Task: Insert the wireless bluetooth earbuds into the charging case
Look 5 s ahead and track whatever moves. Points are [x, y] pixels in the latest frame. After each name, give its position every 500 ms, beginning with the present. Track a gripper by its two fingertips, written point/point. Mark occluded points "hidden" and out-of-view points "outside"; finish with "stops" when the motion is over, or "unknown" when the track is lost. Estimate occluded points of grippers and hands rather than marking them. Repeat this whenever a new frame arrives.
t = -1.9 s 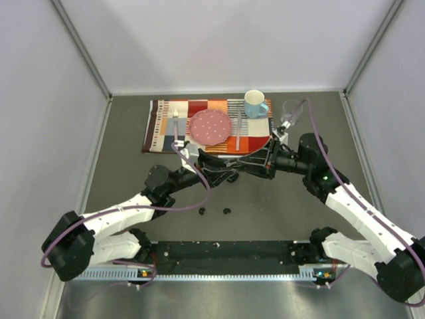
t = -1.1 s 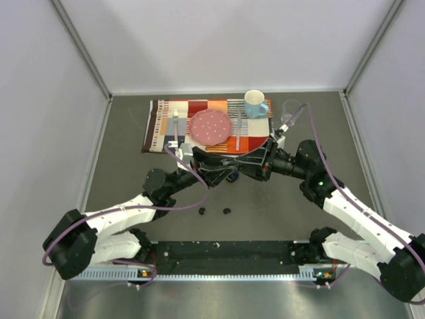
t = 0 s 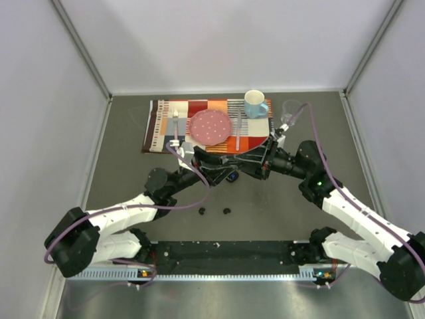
black charging case: [228, 161] [229, 163] [229, 166] [228, 169] [228, 171] [229, 172] [224, 167] stops
robot's left gripper: [234, 158]/[237, 165] [235, 159]/[237, 164] [226, 169]/[229, 174] [228, 169]/[231, 174] [231, 169]/[234, 175] [233, 172]/[234, 178] [228, 168]/[230, 174] stops
robot's right gripper: [234, 159]/[234, 164] [234, 158]/[234, 164] [235, 159]/[242, 168] [233, 175]/[244, 179] [232, 176]/[244, 180] [229, 164]/[238, 170] [229, 170]/[233, 175] [229, 172]/[230, 173] [230, 172]/[231, 173] [230, 170]/[235, 175] [228, 165]/[234, 170]

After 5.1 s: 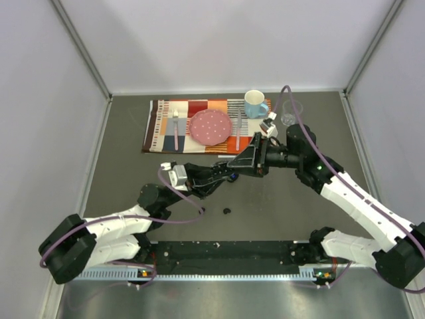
black charging case: [222, 169] [222, 170] [221, 169] [221, 168] [222, 167] [219, 166] [213, 165] [208, 164] [202, 164] [199, 169] [197, 174]
robot's left gripper: [226, 169]/[229, 175] [226, 170]/[228, 176] [223, 169]/[226, 174] [223, 168]/[225, 173] [225, 168]/[227, 173] [225, 166]/[228, 172] [225, 164]/[227, 170] [222, 162]/[225, 168] [202, 164]/[206, 169] [198, 172]/[201, 177] [200, 174]/[203, 179]
robot's right gripper: [228, 164]/[234, 170] [228, 165]/[233, 170] [232, 164]/[238, 168] [233, 170]/[239, 175] [226, 168]/[229, 173] [226, 170]/[226, 171] [225, 168]/[226, 170] [225, 167]/[230, 176] [238, 178]/[248, 183] [239, 201]/[242, 202] [230, 201]/[234, 201]

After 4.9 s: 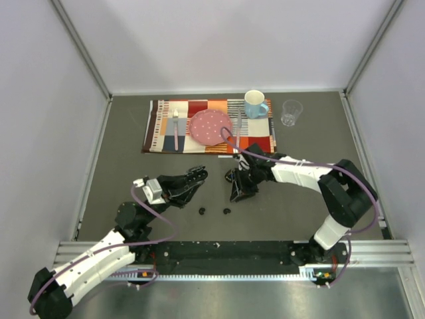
black earbud: [226, 211] [226, 212] [225, 213] [222, 215] [221, 216] [221, 217] [220, 218] [221, 217] [228, 219] stops
robot's right gripper: [231, 200]/[235, 200] [227, 208]/[231, 207] [223, 210]/[227, 209] [222, 212]/[224, 212] [220, 212]/[223, 212] [219, 213]/[223, 212] [219, 214]/[222, 214] [222, 215]/[222, 215] [241, 211]/[241, 211] [228, 212]/[232, 211] [227, 214]/[231, 214]

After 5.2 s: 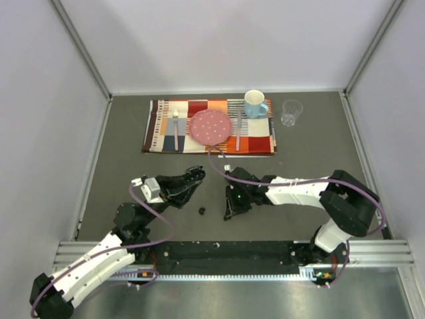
black earbud: [227, 217] [227, 219] [233, 217] [240, 215] [226, 220] [226, 220] [226, 220] [226, 220] [227, 220] [228, 219] [230, 218]
robot's right gripper: [227, 215]/[229, 215] [227, 215]/[227, 215] [231, 207]/[231, 207] [247, 202]/[247, 202] [247, 207]/[248, 207] [221, 214]/[225, 214] [219, 220]/[222, 219] [221, 221]/[224, 220] [223, 220]/[226, 219] [226, 218]/[228, 218] [228, 217]/[230, 217]

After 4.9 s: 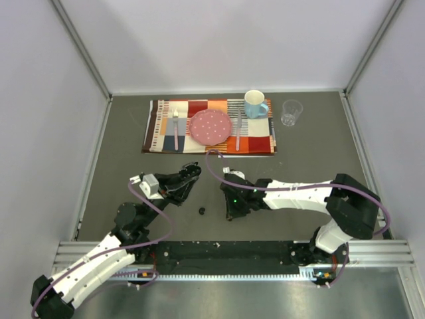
black charging case: [191, 169] [191, 169] [191, 169] [191, 169] [191, 169] [190, 169] [195, 173] [203, 179] [212, 186] [216, 189] [217, 190]
black earbud: [230, 218] [230, 218] [230, 218] [232, 218] [233, 218] [233, 217] [234, 211] [235, 200] [236, 189] [230, 190] hidden
robot's left gripper: [193, 171]/[197, 175] [193, 171]/[197, 175] [194, 171]/[198, 175] [194, 171]/[198, 175] [194, 171]/[198, 175] [193, 171]/[197, 175] [193, 171]/[197, 175] [197, 174]/[201, 179] [215, 185]/[216, 191] [220, 189]/[221, 196] [221, 189]/[221, 196]
robot's right gripper: [228, 217]/[229, 216] [228, 216]/[232, 216] [229, 215]/[232, 215] [232, 214]/[235, 214] [232, 216]/[235, 216] [233, 218]/[235, 218] [233, 215]/[233, 215] [242, 186]/[242, 186] [240, 187]/[240, 187] [238, 190]/[238, 190] [232, 189]/[232, 189]

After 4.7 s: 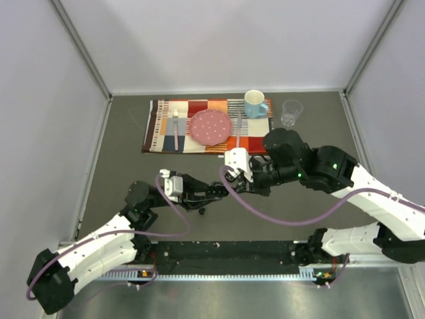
black charging case: [217, 190] [218, 190] [218, 189] [214, 186] [206, 171] [187, 163] [171, 158] [165, 159] stops
black earbud: [202, 211] [202, 211] [202, 211] [202, 211] [202, 211] [202, 211] [202, 211] [202, 211] [206, 211] [214, 209] [222, 207]
robot's left gripper: [221, 189]/[221, 196] [221, 189]/[221, 196] [221, 188]/[222, 195] [220, 185]/[221, 191] [208, 171]/[212, 176] [188, 159]/[193, 163] [171, 158]/[176, 160] [166, 159]/[171, 162] stops
robot's right gripper: [236, 190]/[236, 190] [229, 188]/[229, 188] [226, 190]/[226, 190] [225, 195]/[225, 185] [244, 169]/[258, 148] [238, 178]/[249, 178] [212, 196]/[223, 196] [197, 204]/[209, 203] [199, 211]/[207, 211] [199, 208]/[203, 208] [221, 205]/[222, 206]

